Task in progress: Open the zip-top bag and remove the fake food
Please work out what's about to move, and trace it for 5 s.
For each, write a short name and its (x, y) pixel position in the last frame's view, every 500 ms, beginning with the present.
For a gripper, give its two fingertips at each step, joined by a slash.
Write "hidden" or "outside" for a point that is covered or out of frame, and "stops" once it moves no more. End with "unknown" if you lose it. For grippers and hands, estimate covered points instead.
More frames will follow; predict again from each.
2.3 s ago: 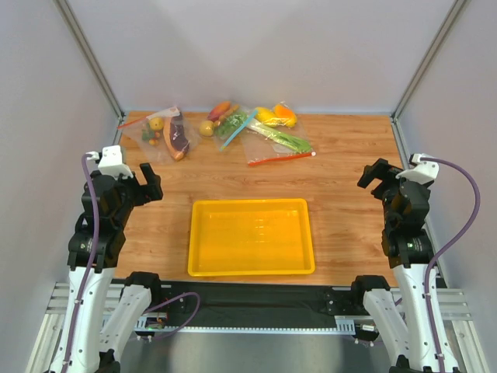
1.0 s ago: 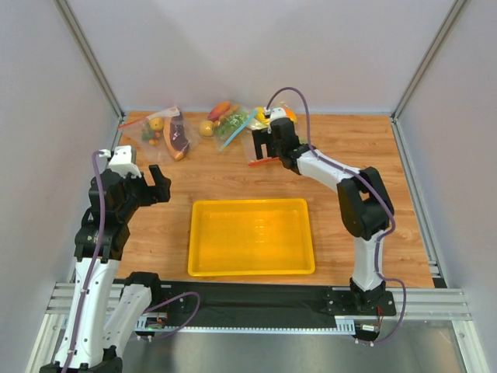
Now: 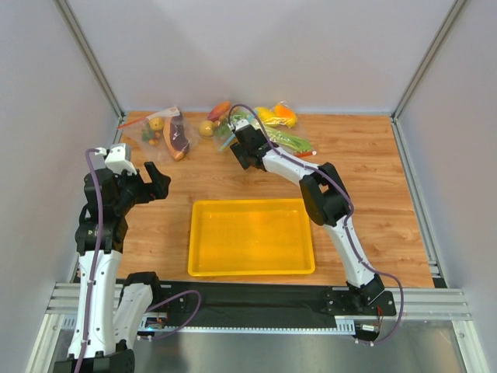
clear orange-zip bag with celery and yellow fruit: (276, 135) (283, 134) (285, 158) (283, 169) (281, 176) (280, 177) (278, 178) (277, 179) (263, 182) (250, 181) (246, 181)
fake celery stalk: (280, 137) (287, 137) (286, 164) (285, 176) (282, 182) (280, 184) (278, 184) (276, 185) (260, 188) (249, 185) (246, 185)
clear blue-zip bag of fake vegetables: (227, 124) (225, 127) (221, 136) (222, 140) (219, 142) stops
robot's left gripper: (143, 181)/(169, 177) (146, 180)/(171, 178) (175, 182)/(197, 183) (218, 180)/(239, 182) (232, 178)/(253, 179) (239, 180)/(253, 180) (244, 178)/(254, 177) (251, 176)/(251, 176) (242, 172)/(242, 172) (227, 165)/(227, 165) (230, 161)/(230, 161)
robot's right gripper: (250, 160)/(266, 151) (265, 160)/(265, 160) (256, 150)/(256, 150) (251, 163)/(251, 163) (244, 167)/(244, 167) (244, 166)/(244, 166) (242, 163)/(242, 163) (238, 162)/(241, 162) (256, 144)/(278, 142) (281, 170)/(303, 162) (286, 188)/(301, 177)

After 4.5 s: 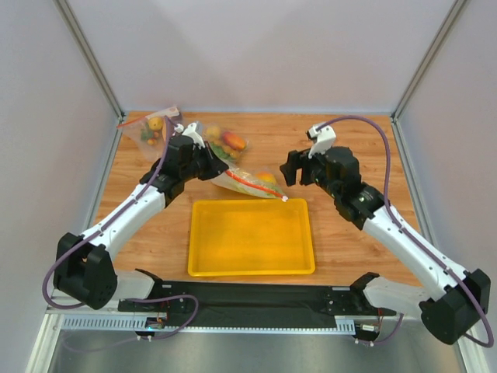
robot's left gripper: (228, 166)/(228, 166) (230, 161)/(230, 161) (229, 161)/(229, 161) (231, 162)/(231, 162) (226, 165)/(233, 161) (220, 149)/(237, 158) (237, 153)/(250, 173) (249, 164)/(258, 183) (256, 178)/(256, 178) (253, 176)/(253, 176) (258, 176)/(258, 176)
robot's right gripper: (280, 166)/(303, 159) (286, 188)/(302, 176) (284, 202)/(296, 190) (278, 200)/(284, 194) (277, 183)/(277, 182) (268, 167)/(269, 166) (265, 169)/(265, 168) (262, 171)/(263, 170) (260, 178)/(271, 161) (273, 183)/(289, 165) (263, 184)/(275, 166)

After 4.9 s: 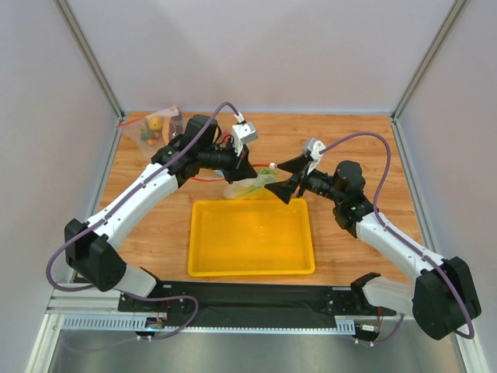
clear orange-zip bag with celery and yellow fruit: (244, 183) (248, 183) (251, 182) (253, 182) (253, 184) (253, 185) (253, 185) (253, 186) (252, 188) (252, 190) (259, 189)
fake celery stalk: (251, 185) (256, 186) (259, 186) (260, 186) stops
robot's left gripper: (257, 176)/(257, 176) (261, 179)/(261, 179) (261, 177)/(261, 177) (256, 164)/(262, 178) (265, 162)/(272, 178) (274, 161)/(278, 172) (274, 164)/(278, 174) (274, 170)/(275, 172) (272, 174)/(273, 175) (270, 176)/(271, 178) (269, 177)/(269, 178)
robot's right gripper: (265, 184)/(276, 165) (261, 180)/(269, 167) (263, 173)/(263, 173) (262, 174)/(262, 174) (260, 177)/(261, 176) (260, 179)/(260, 179) (259, 180)/(260, 179) (260, 180)/(260, 180) (260, 183)/(260, 182) (261, 185)/(262, 184) (267, 182)/(268, 181)

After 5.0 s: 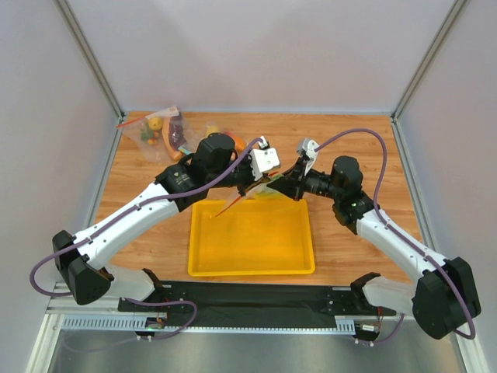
clear orange-zip bag with celery and yellow fruit: (259, 189) (265, 183) (267, 176) (264, 170) (263, 169) (263, 170) (264, 170) (264, 170) (264, 173) (263, 176) (259, 182)
fake celery stalk: (264, 186) (269, 181) (268, 175) (262, 171) (261, 170) (261, 171) (262, 172) (262, 172) (262, 173) (261, 175) (257, 178)
robot's left gripper: (268, 177)/(269, 178) (254, 178)/(255, 180) (243, 179)/(244, 181) (236, 181)/(237, 183) (229, 183)/(230, 185) (235, 188)/(236, 189) (236, 187)/(237, 188) (238, 189)/(239, 190) (242, 192)/(243, 194) (243, 172)/(258, 189) (257, 166)/(272, 179)
robot's right gripper: (268, 181)/(268, 181) (275, 170)/(276, 169) (279, 152)/(280, 152) (280, 147)/(281, 147) (279, 144)/(280, 144) (287, 142)/(301, 140) (280, 154)/(296, 154) (271, 161)/(286, 162) (275, 159)/(275, 159) (275, 165)/(275, 165) (273, 171)/(273, 171)

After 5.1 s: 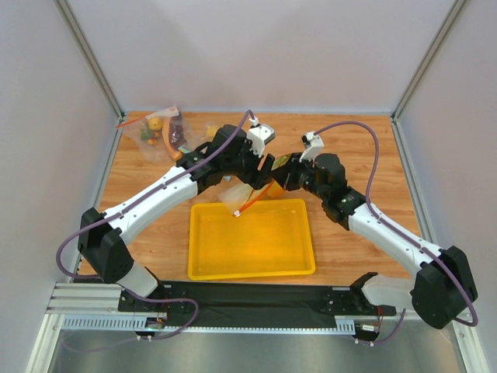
clear orange-zip bag with celery and yellow fruit: (258, 184) (255, 184) (247, 174) (247, 171) (255, 169) (256, 184) (257, 186) (257, 186) (258, 182) (261, 153) (265, 160)
fake celery stalk: (256, 180) (253, 180) (246, 177) (248, 174) (255, 172) (253, 184) (253, 184) (254, 183) (256, 180) (268, 155) (266, 162)
robot's left gripper: (256, 167)/(271, 180) (260, 173)/(260, 173) (231, 155)/(231, 155) (223, 150)/(223, 150) (237, 156)/(237, 156) (252, 155)/(265, 164) (277, 166)/(289, 176) (262, 166)/(275, 177) (271, 175)/(271, 175) (237, 137)/(237, 137) (243, 163)/(243, 163)
robot's right gripper: (270, 172)/(270, 172) (268, 178)/(268, 178) (273, 179)/(273, 179) (279, 171)/(279, 171) (285, 162)/(285, 162) (278, 164)/(278, 164) (282, 170)/(282, 170) (282, 170)/(282, 170) (283, 170)/(283, 170) (282, 132)/(282, 132) (300, 143)/(300, 143)

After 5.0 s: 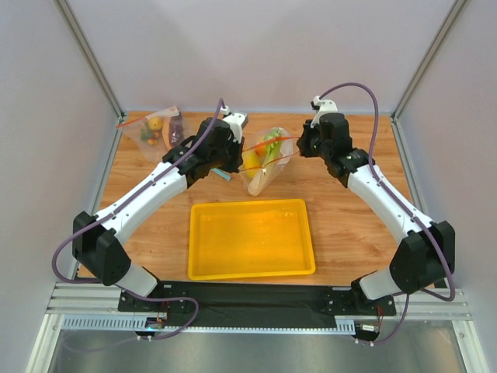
clear orange-zip bag with celery and yellow fruit: (265, 160) (266, 159) (255, 157) (254, 158) (254, 158) (255, 160) (255, 161) (253, 162) (249, 158) (244, 157) (244, 159)
fake celery stalk: (266, 162) (266, 162) (256, 158) (256, 158) (257, 159) (258, 159) (256, 160) (255, 160) (253, 159) (251, 161) (249, 156)
robot's left gripper: (242, 161)/(242, 161) (247, 161)/(247, 161) (246, 159)/(246, 159) (247, 161)/(247, 161) (248, 162)/(248, 162) (248, 164)/(248, 164) (250, 165)/(250, 165) (251, 166)/(251, 166) (240, 158)/(240, 158) (232, 153)/(232, 153) (237, 158)/(237, 158)
robot's right gripper: (299, 142)/(299, 142) (298, 145)/(310, 145) (277, 145)/(289, 140) (251, 145)/(262, 140) (251, 140)/(264, 136) (258, 135)/(271, 131) (254, 131)/(266, 127) (252, 129)/(257, 128) (255, 133)/(255, 133) (252, 143)/(252, 143) (251, 142)/(251, 142)

